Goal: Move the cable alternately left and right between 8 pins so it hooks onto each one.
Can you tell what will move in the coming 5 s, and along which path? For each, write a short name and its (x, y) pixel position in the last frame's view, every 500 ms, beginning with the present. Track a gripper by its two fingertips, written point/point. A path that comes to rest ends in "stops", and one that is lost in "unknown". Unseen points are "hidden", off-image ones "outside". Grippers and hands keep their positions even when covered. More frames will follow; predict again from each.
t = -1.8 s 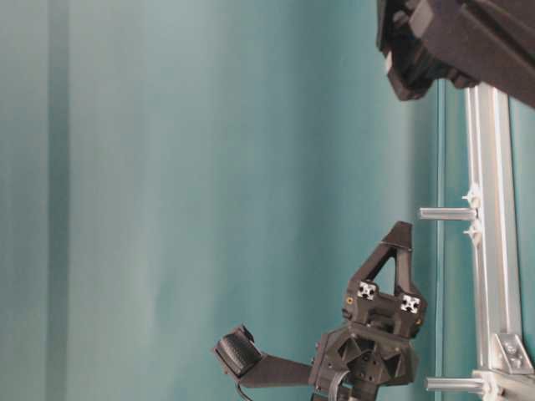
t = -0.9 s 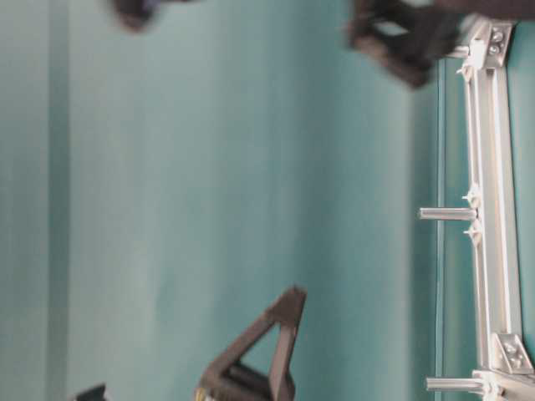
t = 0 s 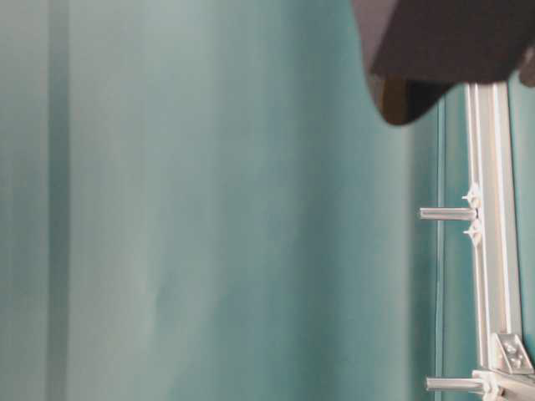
white flat cable: hidden hidden hidden (527, 87) (529, 173) hidden hidden hidden hidden hidden hidden

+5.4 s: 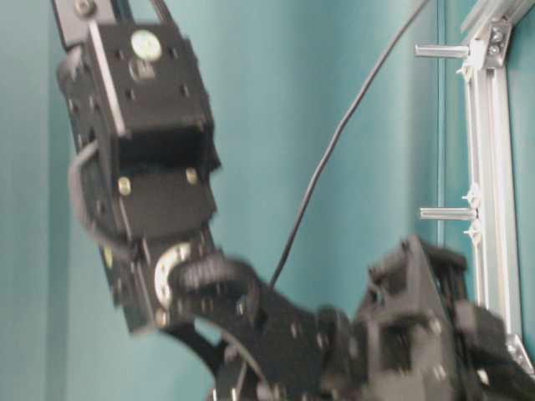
white flat cable: hidden (523, 349) (506, 381) hidden hidden hidden hidden (448, 368) (454, 362) (458, 345) (460, 313)
right gripper: outside (527, 366)/(522, 353) (488, 386)/(488, 375) outside outside outside outside (434, 350)/(432, 341) (446, 338)/(443, 328) (457, 307)/(453, 297) (458, 242)/(454, 234)

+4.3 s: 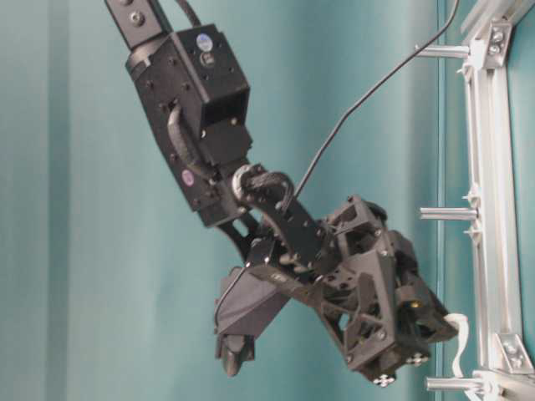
white flat cable: (457, 358) (459, 326) (461, 294) (458, 264) (455, 234) (462, 205) (454, 202) (466, 206) stops
right gripper: (457, 333)/(453, 322) (458, 268)/(453, 259) (458, 204)/(454, 197) (448, 143)/(445, 137) (438, 83)/(436, 78) (415, 33)/(414, 28) (397, 34)/(397, 29) (422, 31)/(422, 26) (439, 20)/(438, 16) (455, 9)/(453, 7) (466, 4)/(462, 3)

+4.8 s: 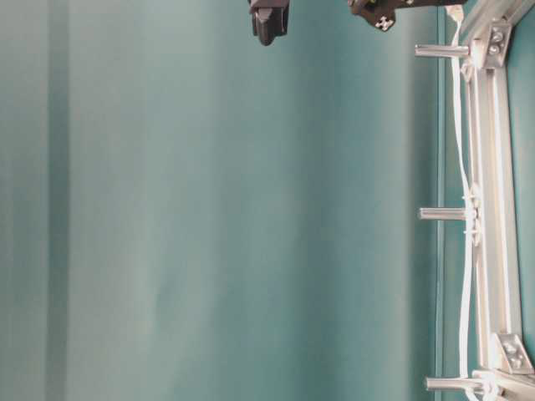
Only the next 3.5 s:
white flat cable: (467, 203) (467, 205) (467, 207) (467, 208) (467, 207) (467, 208) (468, 220) (468, 223)
right gripper: (465, 3)/(462, 1) (467, 5)/(462, 6) (470, 8)/(461, 12) (451, 10)/(441, 14) (395, 16)/(385, 23) outside outside outside

